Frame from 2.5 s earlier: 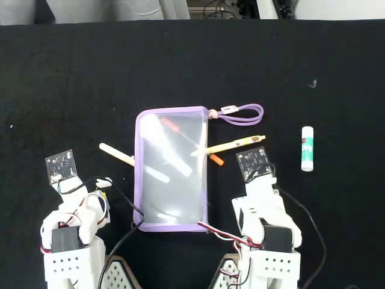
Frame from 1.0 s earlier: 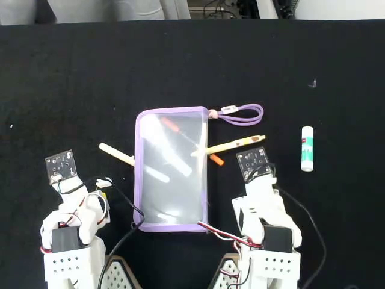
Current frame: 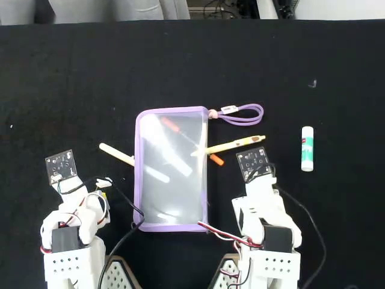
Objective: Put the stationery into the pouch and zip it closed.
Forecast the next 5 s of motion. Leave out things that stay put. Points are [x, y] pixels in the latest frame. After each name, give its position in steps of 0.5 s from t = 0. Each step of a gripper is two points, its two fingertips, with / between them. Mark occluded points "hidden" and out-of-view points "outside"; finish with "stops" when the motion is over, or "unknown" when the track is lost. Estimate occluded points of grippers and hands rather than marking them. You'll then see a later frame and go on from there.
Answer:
left gripper: [77, 189]/[84, 187] [77, 189]/[84, 187] [77, 189]/[84, 187] [77, 189]/[84, 187] [77, 189]/[84, 187] [77, 189]/[84, 187] [80, 189]/[87, 188] [93, 190]/[100, 189] stops
right gripper: [251, 185]/[257, 183] [251, 185]/[257, 183] [251, 185]/[257, 183] [251, 185]/[257, 183] [251, 185]/[257, 183] [251, 185]/[257, 183] [250, 185]/[256, 183] [247, 182]/[254, 179] [258, 158]/[269, 156] [273, 129]/[294, 127] [277, 107]/[298, 110]

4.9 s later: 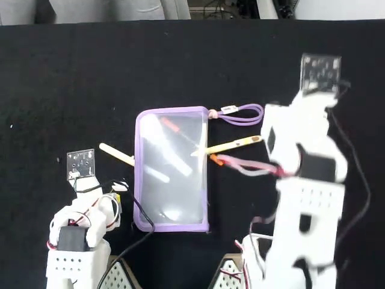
translucent purple zipper pouch: [171, 169] [171, 169] [171, 169] [171, 169] [171, 169] [171, 169] [173, 171] [181, 168] [191, 180] [197, 187] [197, 187]
right gripper: [280, 108]/[302, 111] [263, 101]/[281, 106] [251, 100]/[264, 111] [249, 107]/[256, 124] [246, 109]/[252, 123] [242, 113]/[245, 120] [248, 89]/[253, 96] [244, 40]/[252, 44] [269, 94]/[276, 98] [289, 129]/[298, 135] [305, 111]/[321, 119]

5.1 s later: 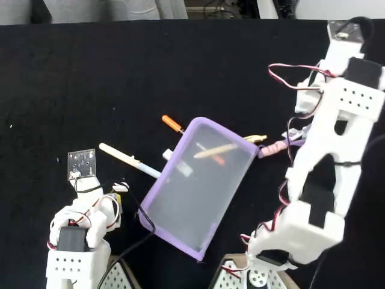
translucent purple zipper pouch: [197, 187] [197, 187] [197, 187] [197, 187] [195, 187] [199, 180] [212, 165] [209, 163] [222, 149] [270, 96] [219, 89]
left gripper: [93, 190]/[100, 189] [93, 190]/[100, 189] [93, 190]/[100, 189] [93, 190]/[100, 189] [93, 190]/[100, 189] [93, 190]/[100, 189] [93, 190]/[100, 189] [111, 189]/[118, 190] [124, 189]/[131, 191] [120, 190]/[127, 191] [120, 190]/[127, 191]
right gripper: [308, 106]/[327, 115] [282, 130]/[299, 142] [276, 136]/[291, 151] [271, 140]/[284, 157] [271, 141]/[280, 153] [276, 126]/[282, 133] [287, 87]/[295, 92] [276, 76]/[288, 80] [271, 57]/[288, 63] [286, 17]/[306, 23] [256, 8]/[278, 8]

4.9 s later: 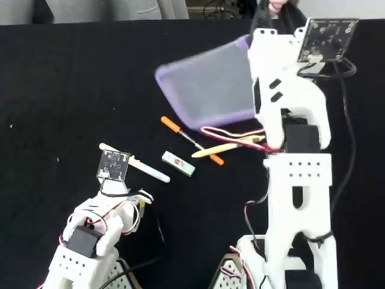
translucent purple zipper pouch: [220, 84] [218, 105] [193, 128] [184, 141] [204, 118] [216, 106] [207, 123] [209, 140] [219, 157] [230, 174] [220, 165]
orange and black pen: [192, 141] [192, 141] [192, 142] hidden hidden [191, 142] [191, 142] [191, 140] [191, 139] [191, 137] [190, 123]
yellow patterned pen: [229, 146] [229, 146] hidden [227, 148] [227, 148] [227, 151] [229, 161] [230, 164] [232, 163] stops
left gripper: [120, 190]/[127, 191] [120, 190]/[127, 191] [100, 182]/[108, 182] [91, 179]/[99, 178] [94, 178]/[102, 178] [96, 178]/[104, 178] stops
right gripper: [265, 0]/[287, 0] [224, 40]/[244, 41] [172, 91]/[190, 87] [154, 107]/[171, 101] [191, 76]/[210, 76] [212, 48]/[233, 51] [193, 39]/[212, 39] [186, 68]/[203, 65] [189, 120]/[203, 115] [191, 173]/[203, 166] [176, 184]/[186, 177]

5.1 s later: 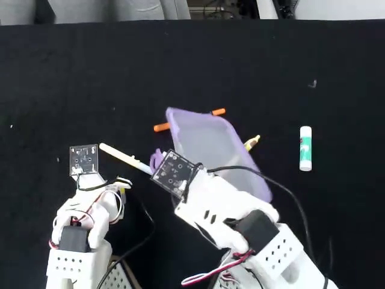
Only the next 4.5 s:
translucent purple zipper pouch: [217, 161] [218, 141] [218, 138] [219, 145] [220, 146] [221, 144] [224, 143] [224, 143] [224, 141] [223, 138]
orange and black pen: [189, 120] [186, 109] [185, 105] stops
left gripper: [97, 178]/[105, 178] [97, 178]/[105, 178] [98, 178]/[106, 178] [115, 175]/[125, 179] [138, 165]/[149, 167] [154, 167]/[165, 170] [168, 172]/[178, 176] [174, 176]/[189, 190] [186, 171]/[207, 197] [188, 160]/[209, 187]
right gripper: [171, 184]/[182, 178] [170, 166]/[181, 160] [170, 161]/[181, 155] [175, 163]/[189, 157] [177, 163]/[189, 156] [181, 156]/[194, 150] [187, 149]/[201, 143] stops

